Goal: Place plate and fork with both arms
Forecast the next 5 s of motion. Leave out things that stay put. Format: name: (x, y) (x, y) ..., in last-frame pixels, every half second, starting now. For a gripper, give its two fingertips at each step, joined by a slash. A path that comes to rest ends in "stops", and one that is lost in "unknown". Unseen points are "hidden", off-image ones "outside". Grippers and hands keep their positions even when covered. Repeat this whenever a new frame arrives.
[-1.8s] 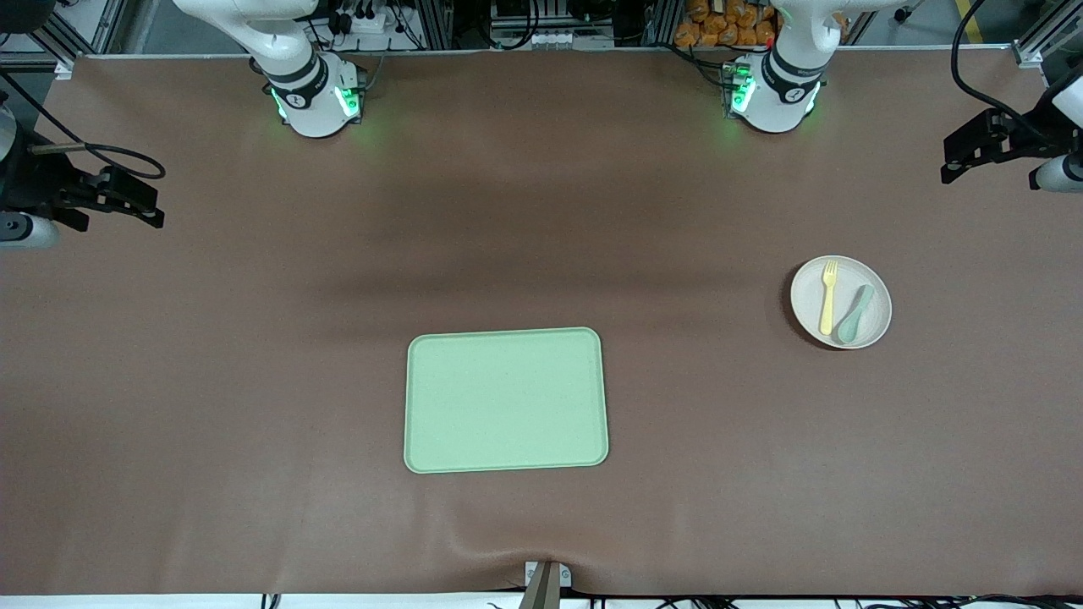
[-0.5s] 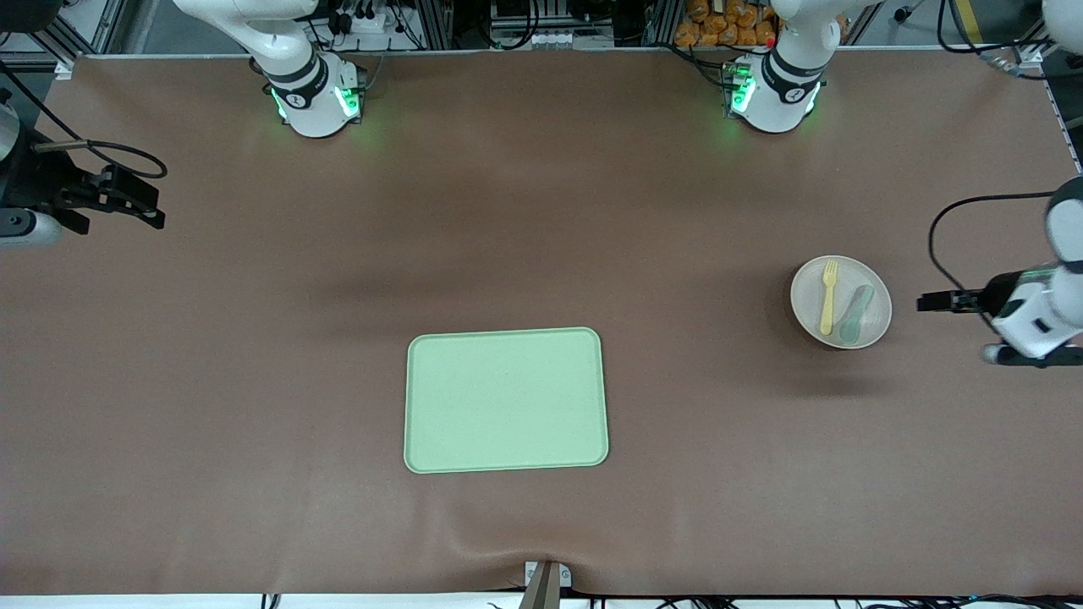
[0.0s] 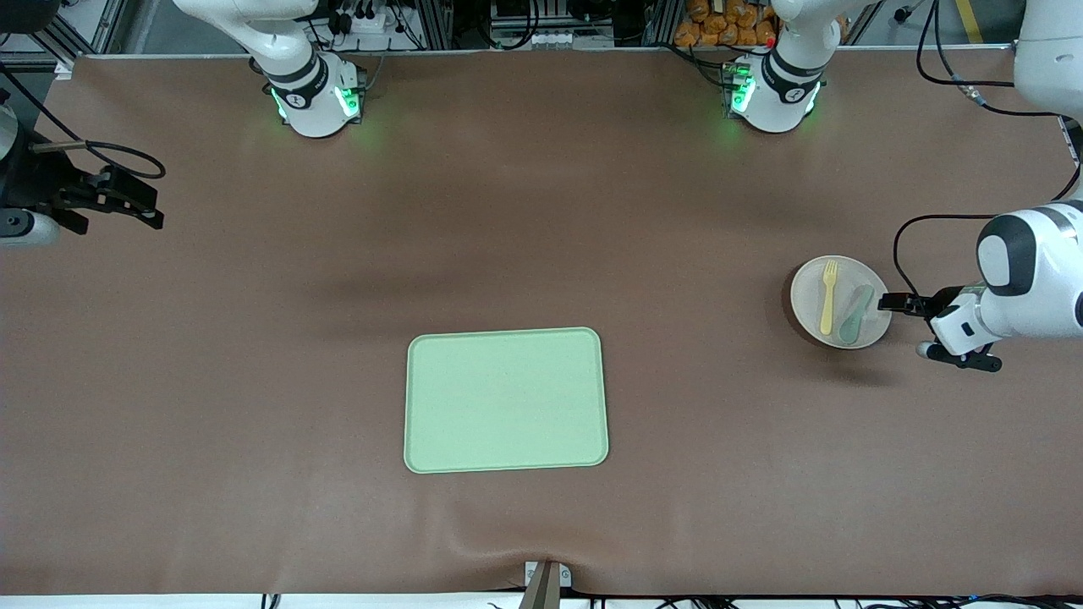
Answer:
round beige plate: (841, 303) (841, 303) (841, 303) (843, 304) (840, 314) (795, 337) (689, 366) (584, 396) (547, 405) (538, 406) (538, 408)
yellow fork: (828, 298) (828, 298) (828, 298) (831, 299) (832, 309) (786, 335) (679, 368) (572, 402) (535, 412) (526, 413) (525, 413)
grey-green spoon: (856, 315) (856, 315) (856, 315) (859, 316) (858, 325) (814, 346) (710, 371) (607, 395) (570, 403) (560, 404) (558, 408)
robot's left gripper: (881, 305)/(924, 314) (870, 311)/(910, 322) (866, 314)/(905, 325) (876, 316)/(901, 324) (883, 320)/(887, 321) (868, 340)/(870, 341) (769, 366)/(771, 366) (618, 378)/(620, 377) (589, 385)/(592, 384) (579, 388)/(586, 386) (625, 408)/(664, 400)

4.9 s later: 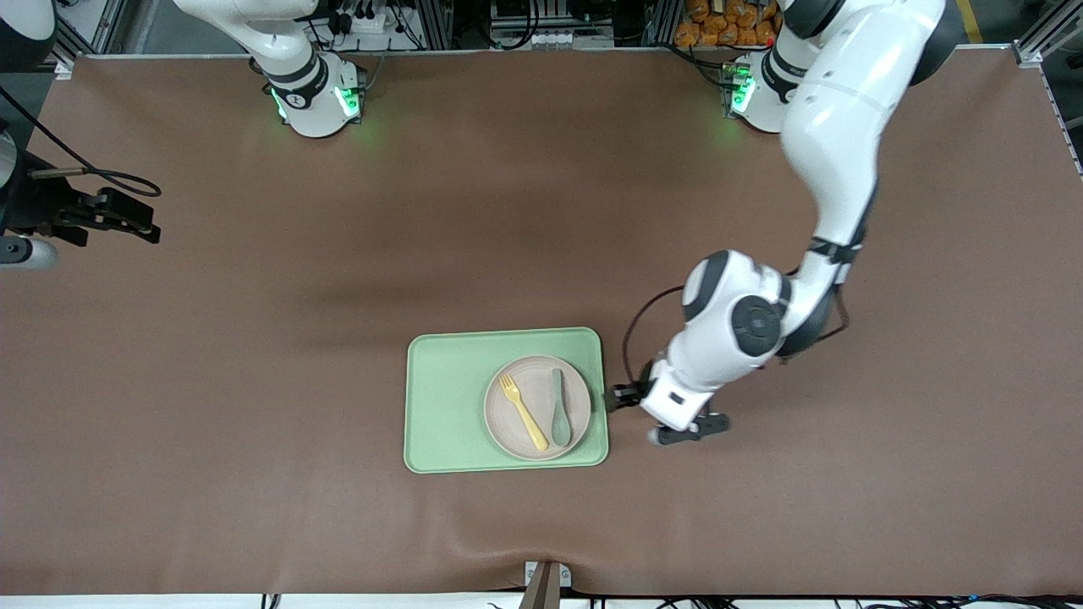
robot's left gripper: (610, 406)/(644, 399) (754, 353)/(810, 348) (874, 266)/(942, 267) (942, 201)/(1017, 200) (939, 181)/(1016, 182) (938, 182)/(1015, 183) (933, 184)/(1010, 186) stops
robot's right gripper: (91, 240)/(157, 237) (174, 271)/(230, 261) (247, 339)/(303, 325) (354, 402)/(407, 383) (441, 425)/(487, 405) (482, 423)/(516, 406) (498, 420)/(530, 403) (507, 419)/(534, 404) (509, 417)/(536, 403) (513, 414)/(537, 401) (524, 411)/(530, 407)

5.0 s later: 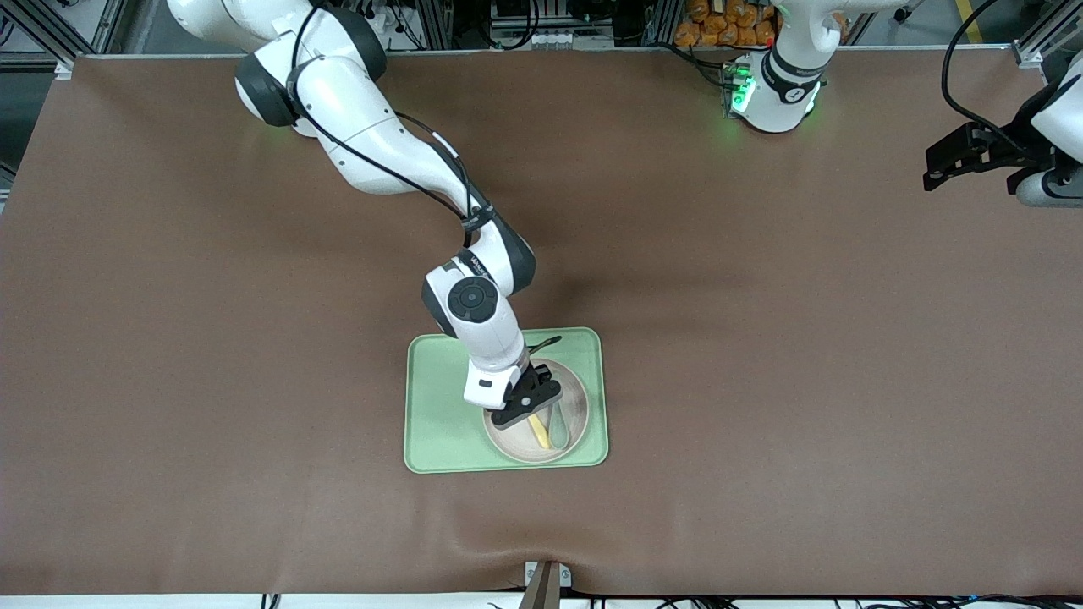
yellow fork: (530, 411) (526, 411) (519, 411) (475, 421) (441, 418) stops
robot's left gripper: (929, 185)/(1005, 187) (922, 187)/(997, 190) (914, 193)/(989, 196) (903, 190)/(979, 196) (893, 195)/(971, 201) stops
robot's right gripper: (524, 411)/(530, 407) (520, 410)/(526, 407) (514, 406)/(521, 403) (466, 417)/(473, 415) (427, 414)/(434, 413) (437, 413)/(443, 412) (423, 412)/(454, 412) (330, 416)/(378, 423) (223, 379)/(271, 392) (151, 286)/(208, 296) (113, 222)/(177, 230)

